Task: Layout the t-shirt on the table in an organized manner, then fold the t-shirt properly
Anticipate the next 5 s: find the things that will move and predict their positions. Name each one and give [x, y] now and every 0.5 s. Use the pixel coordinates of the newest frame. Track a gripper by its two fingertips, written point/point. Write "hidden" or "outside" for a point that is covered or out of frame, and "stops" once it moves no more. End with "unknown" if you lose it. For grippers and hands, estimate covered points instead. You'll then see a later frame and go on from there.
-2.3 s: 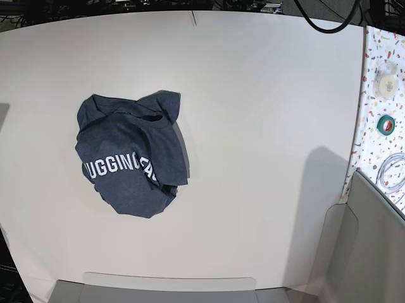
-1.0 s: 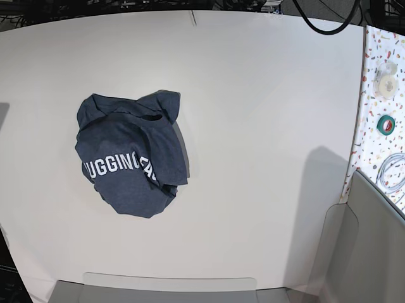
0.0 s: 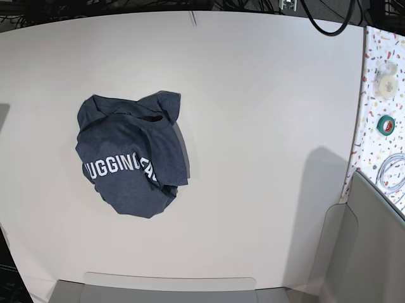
robot's left gripper: outside [295, 40]/[295, 40] [280, 88]/[278, 87] [272, 111]/[266, 105] [268, 108]/[262, 102] [267, 105]/[261, 100] [268, 101]/[262, 96] [269, 98]/[263, 92] stops
robot's right gripper: outside [76, 11]/[76, 11] [64, 80]/[64, 80] [72, 102]/[64, 107] [80, 98]/[74, 104] [81, 91]/[76, 98] [85, 101]/[81, 110] [83, 95]/[79, 103] [76, 96]/[72, 104] [74, 95]/[69, 103] [74, 92]/[64, 109]

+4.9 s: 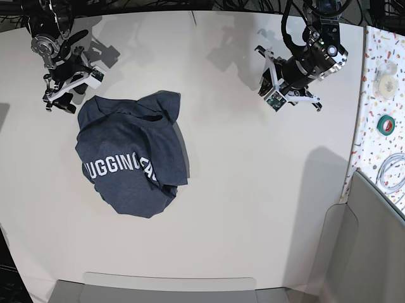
robot's right gripper: [76, 90]/[66, 107] [74, 94]/[65, 111] [76, 93]/[69, 110] [81, 94]/[78, 101] [86, 95]/[86, 95] [88, 88]/[88, 88] [81, 90]/[77, 104] [85, 106]/[82, 120] [86, 108]/[83, 123] [67, 104]/[66, 119] [64, 110]/[64, 125]

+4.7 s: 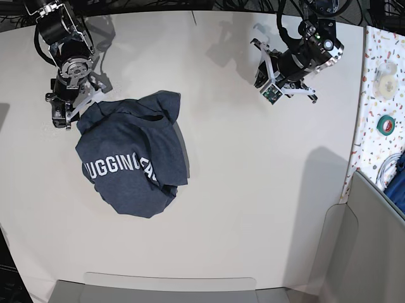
robot's left gripper: [263, 91]/[257, 85] [264, 89]/[258, 84] [264, 88]/[258, 83] [264, 88]/[258, 83] [264, 89]/[258, 83] [241, 90]/[236, 84] [207, 101]/[201, 88] [176, 84]/[172, 71] [165, 106]/[158, 95] [156, 101]/[146, 91] [161, 95]/[152, 86]
robot's right gripper: [55, 107]/[56, 122] [68, 114]/[68, 129] [82, 112]/[82, 126] [87, 106]/[87, 120] [90, 109]/[90, 110] [87, 108]/[87, 109] [84, 105]/[84, 106] stops

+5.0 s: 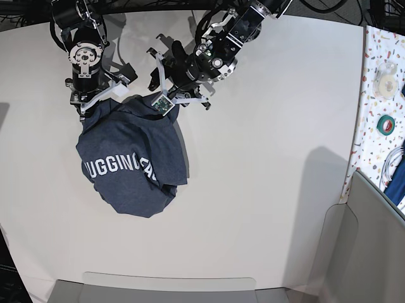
navy t-shirt: [132, 153] [132, 153] [132, 153] [132, 153] [148, 158] [164, 162] [178, 165] [182, 157] [185, 150] [189, 148] [189, 148]
robot's left gripper: [161, 95]/[152, 86] [161, 100]/[151, 92] [154, 102]/[144, 94] [153, 102]/[142, 95] [161, 104]/[161, 104] [204, 141]/[203, 141] [247, 152]/[246, 152] [279, 119]/[270, 117] [269, 120]/[256, 113] [230, 134]/[220, 120] [210, 127]/[209, 112]
robot's right gripper: [83, 105]/[83, 105] [83, 104]/[83, 105] [83, 105]/[83, 105] [83, 104]/[83, 105] [83, 104]/[83, 105] [95, 110]/[95, 111] [105, 143]/[104, 144] [84, 149]/[84, 149] [86, 145]/[85, 146] [86, 142]/[85, 143] [86, 140]/[85, 141]

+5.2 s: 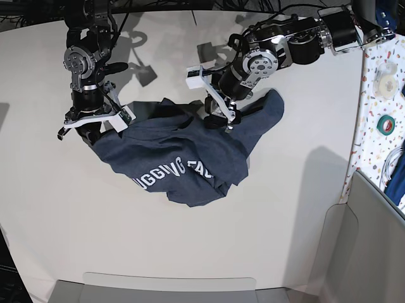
navy t-shirt: [189, 148] [189, 148] [189, 148] [193, 155] [209, 178] [225, 202] [258, 219] [302, 232] [313, 222] [271, 177] [258, 165]
robot's left gripper: [209, 126]/[209, 113] [208, 141]/[209, 127] [205, 138]/[207, 124] [204, 137]/[204, 137] [241, 216]/[240, 216] [295, 302]/[294, 302] outside outside outside [257, 276]/[256, 276] [180, 224]/[179, 223]
robot's right gripper: [86, 140]/[85, 140] [87, 138]/[86, 138] [87, 138]/[86, 138] [87, 140]/[86, 140] [87, 197]/[86, 197] [115, 275]/[114, 275] outside outside [296, 243]/[296, 243] [267, 153]/[267, 153] [148, 113]/[148, 113]

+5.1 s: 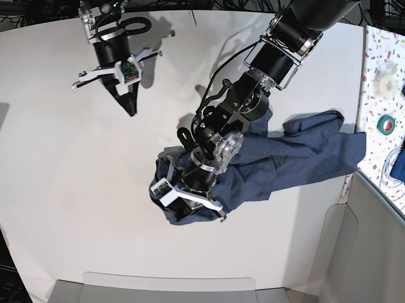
navy t-shirt: [256, 164] [253, 165] [250, 167] [248, 167] [248, 167] [248, 167] [248, 167] [248, 167] [248, 167] [246, 158] [234, 150]
robot's left gripper: [178, 220]/[177, 219] [167, 218]/[149, 199] [264, 180]/[240, 170] [313, 144]/[289, 138] [310, 126]/[286, 119] [310, 126]/[286, 119] [310, 126]/[286, 119] [310, 126]/[286, 119] [310, 125]/[287, 118] stops
robot's right gripper: [132, 112]/[132, 112] [90, 127]/[90, 127] [132, 184]/[121, 185] [200, 137]/[190, 143] [223, 103]/[216, 111] [237, 109]/[231, 116] [236, 112]/[231, 119] [241, 113]/[230, 132] [237, 118]/[236, 119] [209, 100]/[209, 101] [183, 80]/[183, 81]

